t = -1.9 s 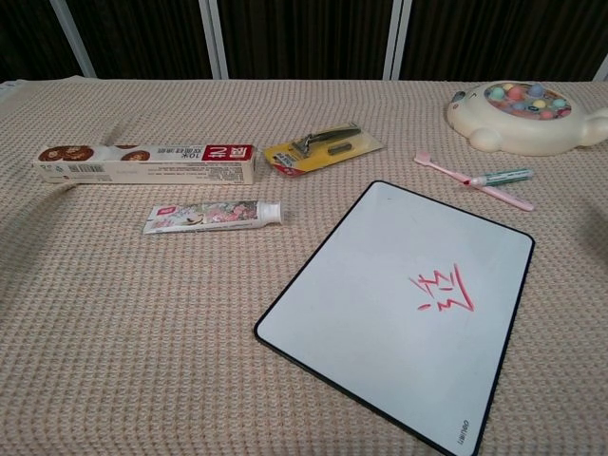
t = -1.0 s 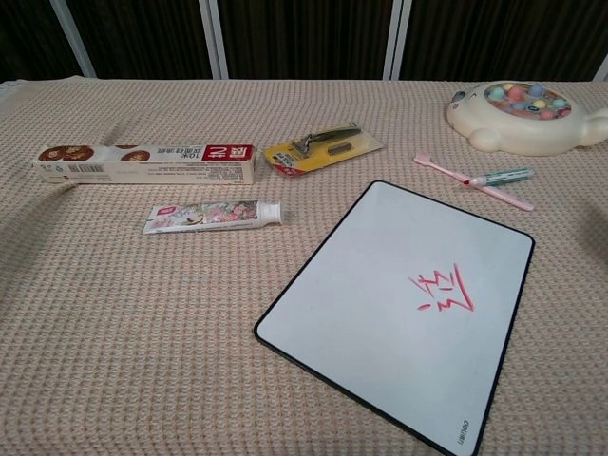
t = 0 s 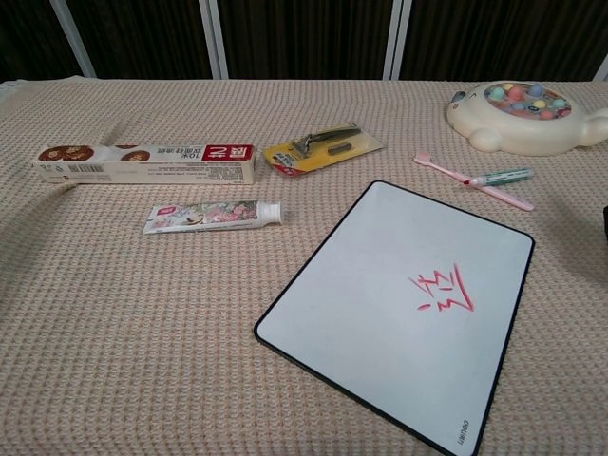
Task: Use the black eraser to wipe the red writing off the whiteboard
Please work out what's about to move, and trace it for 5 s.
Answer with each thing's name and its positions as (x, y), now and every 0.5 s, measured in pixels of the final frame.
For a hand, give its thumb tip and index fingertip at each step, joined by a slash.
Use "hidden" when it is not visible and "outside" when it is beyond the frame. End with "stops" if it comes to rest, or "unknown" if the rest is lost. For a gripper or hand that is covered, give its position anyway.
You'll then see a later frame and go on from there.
black eraser: (606, 224) (533, 214) (460, 214) (430, 241) (420, 263) (429, 277) (461, 279) (470, 273) (453, 273) (469, 287) (481, 279)
right robot hand: outside outside (489, 231)/(440, 195) (458, 257)/(410, 224) (446, 274)/(398, 245) (453, 286)/(404, 260) (485, 289)/(437, 263) (495, 284)/(448, 258) (476, 283)/(430, 258) (495, 297)/(446, 271) (505, 290)/(460, 262)

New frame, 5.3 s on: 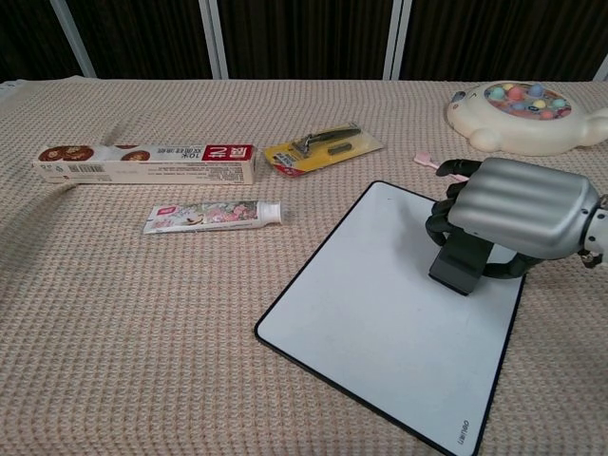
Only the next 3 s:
black eraser: (463, 257) (541, 218) (604, 213) hidden (606, 276) stops
right robot hand: (484, 270)/(443, 242) (554, 228)/(529, 201) (606, 219)/(605, 192) outside (606, 258)/(604, 226) outside outside

